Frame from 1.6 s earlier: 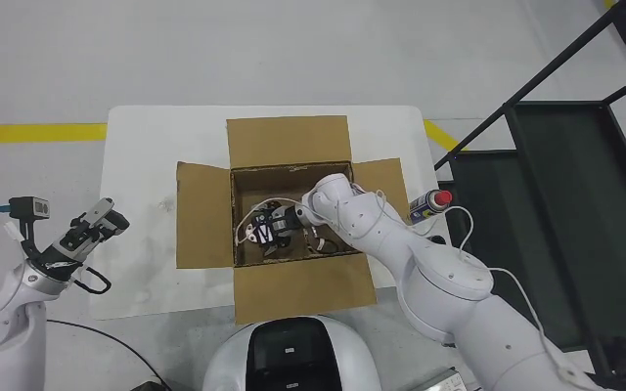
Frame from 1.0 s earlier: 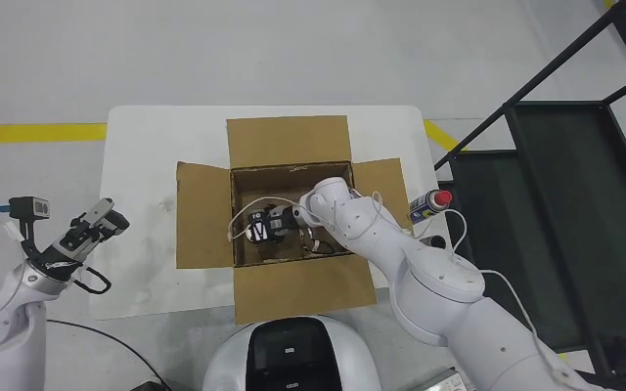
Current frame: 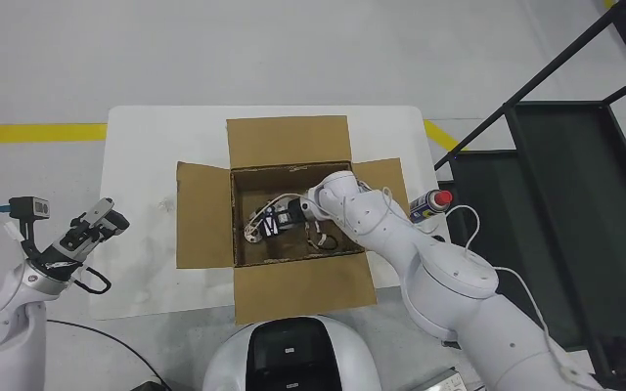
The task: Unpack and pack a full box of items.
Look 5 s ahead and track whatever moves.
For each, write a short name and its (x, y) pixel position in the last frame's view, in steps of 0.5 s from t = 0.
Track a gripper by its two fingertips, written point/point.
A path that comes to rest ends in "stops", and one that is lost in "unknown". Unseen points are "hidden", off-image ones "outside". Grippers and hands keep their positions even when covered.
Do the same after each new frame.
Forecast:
open cardboard box: (294, 215) (294, 215) (294, 215) (294, 215) (301, 214) (301, 214) (301, 214) (301, 214) (302, 214) (306, 213) (307, 213)
robot's left gripper: (124, 211)/(108, 202) (124, 211)/(108, 202) (133, 210)/(126, 201) (183, 209)/(191, 202) (205, 207)/(210, 197) (173, 206)/(167, 193) (194, 209)/(192, 197) (203, 200)/(197, 180) (199, 198)/(190, 178) (215, 203)/(219, 184) (213, 196)/(211, 174)
robot's right gripper: (254, 226)/(253, 225) (256, 239)/(249, 209) (269, 254)/(255, 200) (269, 256)/(264, 197) (276, 266)/(275, 205) (271, 252)/(276, 190) (279, 245)/(298, 183) (280, 260)/(298, 197) (277, 261)/(294, 198) (300, 244)/(326, 182) (298, 252)/(319, 189)

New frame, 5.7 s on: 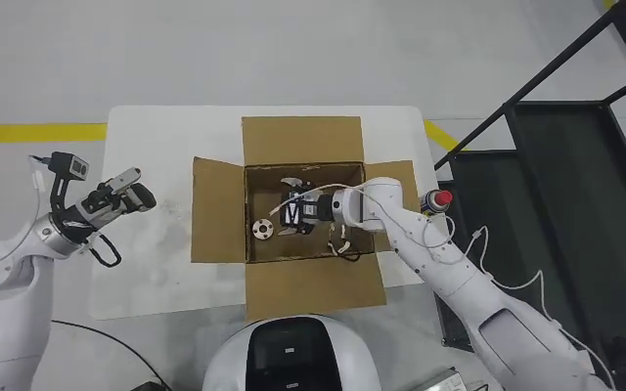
round metal flange: (262, 230) (262, 230) (262, 230) (262, 230) (262, 230) (262, 230) (262, 230) (262, 229) (261, 227) (263, 222) (264, 217)
robot's right gripper: (281, 239)/(283, 181) (281, 238)/(280, 183) (279, 245)/(274, 193) (273, 251)/(265, 198) (274, 252)/(264, 201) (272, 251)/(264, 200) (270, 254)/(262, 204) (266, 255)/(260, 206) (261, 239)/(259, 224) (261, 233)/(259, 217) (264, 228)/(261, 212)

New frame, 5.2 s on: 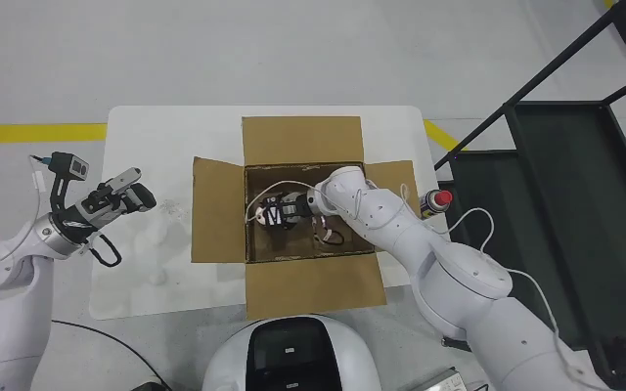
open cardboard box: (307, 213) (307, 213) (307, 213) (307, 213) (307, 213) (307, 213) (307, 213) (307, 213) (295, 213) (265, 215) (244, 217)
round metal flange: (265, 215) (267, 215) (271, 215) (273, 212) (294, 217) (305, 217) (316, 209) (345, 208) (348, 208) (342, 210) (335, 214)
robot's left gripper: (156, 190)/(136, 172) (156, 190)/(136, 172) (156, 190)/(136, 172) (156, 190)/(136, 172) (165, 198)/(155, 181) (184, 205)/(182, 197) (200, 209)/(202, 204) (210, 205)/(217, 200) (213, 201)/(213, 201) (163, 204)/(163, 204) (134, 199)/(134, 194)
robot's right gripper: (266, 227)/(263, 211) (269, 228)/(267, 211) (270, 228)/(269, 211) (270, 225)/(268, 209) (290, 231)/(289, 212) (300, 232)/(301, 212) (308, 224)/(311, 204) (339, 223)/(344, 203) (342, 222)/(348, 202) (334, 227)/(339, 206) (326, 232)/(330, 210)

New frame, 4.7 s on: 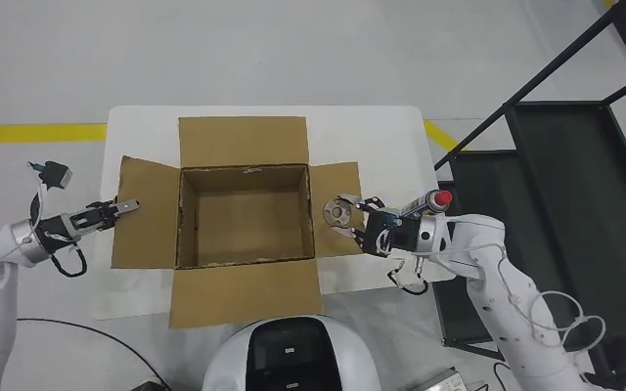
round metal flange: (336, 213) (334, 215) (341, 215) (383, 211) (395, 217) (396, 224) (390, 240) (387, 248) stops
robot's left gripper: (141, 202)/(141, 202) (119, 196)/(115, 184) stops
robot's right gripper: (330, 229)/(334, 207) (326, 232)/(330, 211) (326, 227)/(331, 206) (374, 214)/(384, 198) (384, 228)/(395, 213) (386, 229)/(397, 216) (380, 250)/(389, 239) (376, 253)/(387, 242) (375, 269)/(403, 232) stops

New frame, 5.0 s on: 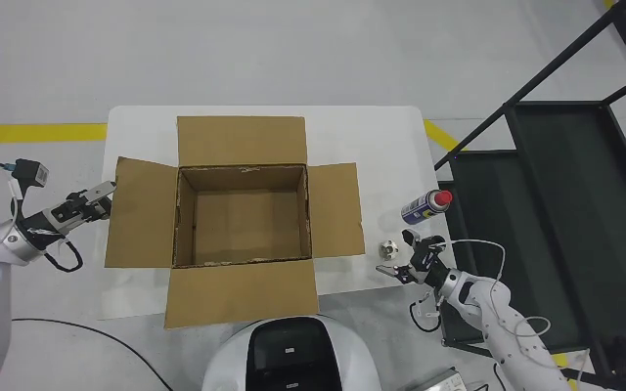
round metal flange: (388, 250) (388, 250) (388, 250) (388, 250) (388, 250) (388, 250) (388, 250) (389, 249) (392, 245) (384, 235) (360, 217)
robot's right gripper: (375, 271)/(401, 230) (375, 271)/(401, 230) (375, 271)/(401, 230) (375, 271)/(401, 230) (375, 272)/(402, 231) (376, 274)/(402, 236) (376, 268)/(404, 233) (373, 261)/(397, 234) (380, 251)/(391, 239) (378, 240)/(390, 225) (352, 223)/(362, 203)

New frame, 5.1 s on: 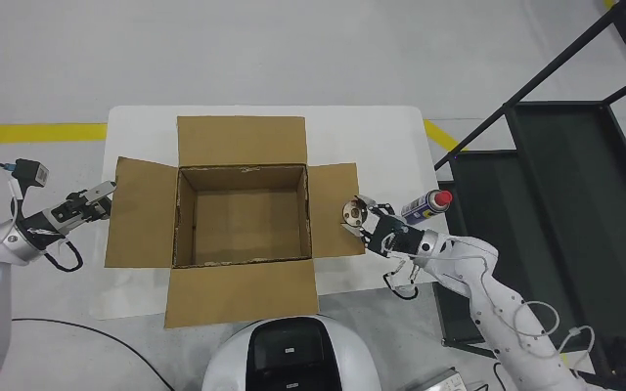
round metal flange: (355, 213) (344, 215) (321, 205) (285, 203) (247, 203) (249, 211) (251, 220) (252, 228) stops
robot's right gripper: (340, 225)/(348, 205) (329, 228)/(337, 207) (314, 225)/(319, 202) (252, 222)/(250, 200) (245, 222)/(241, 202) (247, 228)/(242, 205) (244, 241)/(230, 185) (250, 243)/(244, 171) (323, 248)/(351, 182) (331, 249)/(361, 185) (368, 236)/(403, 183)

